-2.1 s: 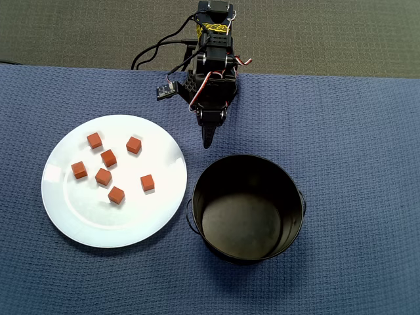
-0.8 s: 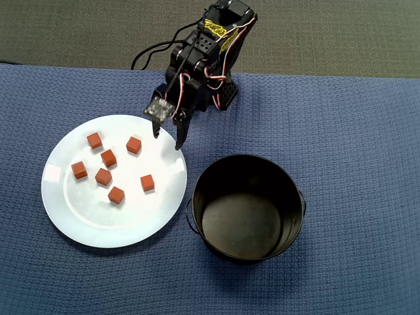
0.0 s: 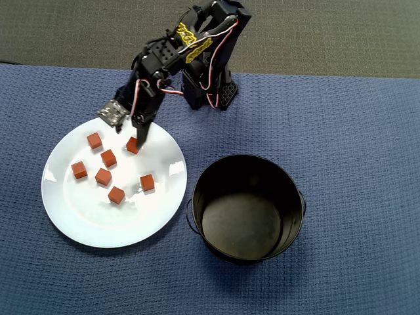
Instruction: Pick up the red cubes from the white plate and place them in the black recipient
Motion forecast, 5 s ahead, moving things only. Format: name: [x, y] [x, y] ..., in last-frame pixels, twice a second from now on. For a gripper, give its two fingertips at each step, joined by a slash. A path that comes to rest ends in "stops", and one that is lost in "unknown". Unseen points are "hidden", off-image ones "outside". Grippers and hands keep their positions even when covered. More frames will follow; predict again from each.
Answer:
red cube: [134, 145] [134, 145] [133, 146] [131, 146] [130, 144] [130, 143] [130, 143] [130, 143] [130, 143] [133, 144] [175, 157]
gripper: [118, 137]/[129, 147] [121, 142]/[134, 150] [128, 147]/[142, 154] [124, 149]/[138, 156] [126, 145]/[141, 152] [120, 144]/[135, 153] [112, 131]/[114, 146] [124, 140]/[127, 155] [127, 144]/[130, 156] [132, 144]/[132, 146] [151, 133]/[152, 135]

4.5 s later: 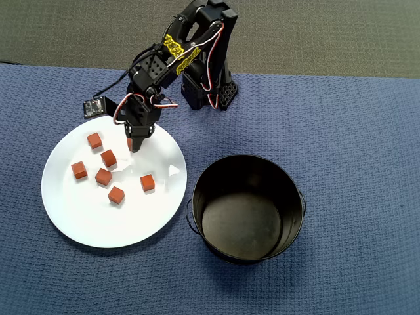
red cube: [133, 144] [175, 157] [216, 169] [229, 198] [234, 231] stops
red cube: [147, 182] [147, 182] [147, 182] [147, 182] [147, 182] [147, 182] [147, 182] [147, 182] [147, 182] [147, 173] [167, 152]
gripper: [132, 144]/[132, 146] [151, 133]/[152, 135] [218, 172]/[219, 174] [209, 163]/[219, 180] [124, 156]/[127, 172] [140, 166]/[154, 181] [145, 172]/[155, 186] [145, 178]/[151, 191] [147, 179]/[151, 190] [145, 179]/[146, 181] [162, 149]/[162, 151]

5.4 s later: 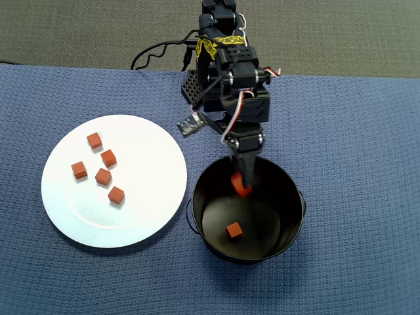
red cube: [241, 184] [258, 236] stops
red cube: [108, 158] [108, 158] [108, 158] [108, 158] [108, 158] [106, 156] [154, 171] [202, 187] [243, 199] [256, 192] [256, 192]
gripper: [238, 176]/[241, 179] [148, 153]/[158, 169] [102, 146]/[114, 161] [104, 152]/[115, 166] [102, 154]/[113, 168] [100, 158]/[103, 162] [114, 146]/[115, 147] [198, 166]/[199, 168] [204, 163]/[224, 185] [101, 133]/[103, 137] [105, 141]/[104, 157]

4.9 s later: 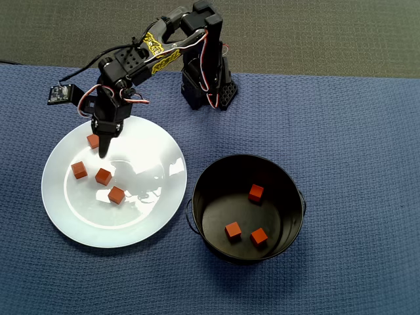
red cube: [94, 140] [94, 140] [94, 140] [94, 140] [94, 140] [94, 140] [94, 140] [95, 135] [96, 121] [155, 148] [241, 190]
gripper: [103, 142]/[102, 149] [86, 133]/[87, 152] [103, 128]/[87, 137] [108, 130]/[89, 134] [102, 137]/[84, 141] [104, 140]/[87, 145] [103, 142]/[89, 147] [102, 142]/[100, 143] [103, 123]/[100, 124] [158, 149]/[156, 151] [241, 177]/[242, 183]

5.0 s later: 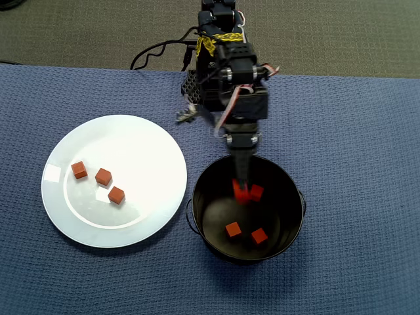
red cube: [241, 190] [257, 205] [272, 220] [275, 222] stops
gripper: [241, 177]/[242, 183] [188, 150]/[188, 161] [126, 165]/[126, 179] [91, 165]/[99, 179] [91, 176]/[102, 190] [88, 186]/[103, 199] [86, 191]/[104, 203] [96, 203]/[113, 213] [102, 206]/[119, 216] [111, 204]/[127, 214] [112, 200]/[129, 211]

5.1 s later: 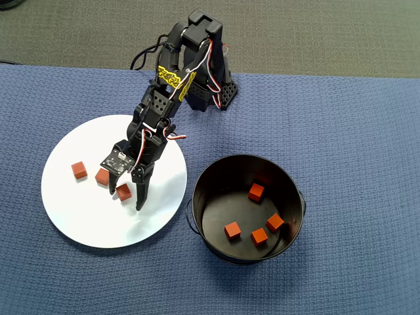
red cube: [275, 222] [275, 222] [275, 222] [275, 222] [275, 222] [275, 222] [275, 222] [272, 237] stops
red cube: [123, 192] [125, 191] [124, 191] [123, 190] [174, 198] [225, 205] [276, 213] [246, 205] stops
gripper: [112, 199]/[129, 210] [114, 196]/[130, 206] [116, 192]/[130, 201] [116, 191]/[121, 195] [101, 178]/[106, 182] [161, 173]/[165, 176] [247, 181]/[263, 195] [106, 170]/[128, 189] [73, 171]/[94, 191] [79, 179]/[98, 196] [85, 185]/[103, 201]

